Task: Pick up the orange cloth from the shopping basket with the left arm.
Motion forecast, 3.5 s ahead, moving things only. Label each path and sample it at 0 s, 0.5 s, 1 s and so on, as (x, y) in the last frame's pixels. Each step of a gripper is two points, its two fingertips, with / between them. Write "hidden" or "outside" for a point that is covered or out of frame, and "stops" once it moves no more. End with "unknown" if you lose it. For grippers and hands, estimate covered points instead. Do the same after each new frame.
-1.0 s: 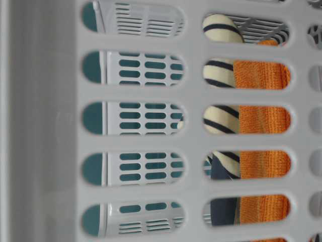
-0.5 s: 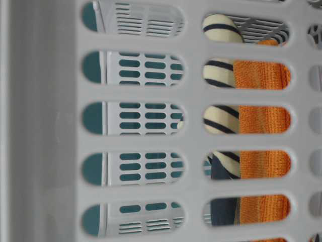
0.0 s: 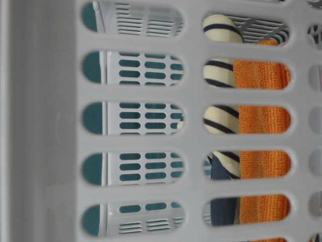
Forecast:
orange cloth: (269, 143) (269, 143) (269, 143) (269, 144) (270, 148) (266, 151) hidden hidden
black robot gripper: outside outside outside (212, 151)/(199, 143) (274, 156)/(262, 145) (286, 156)/(279, 147) outside outside

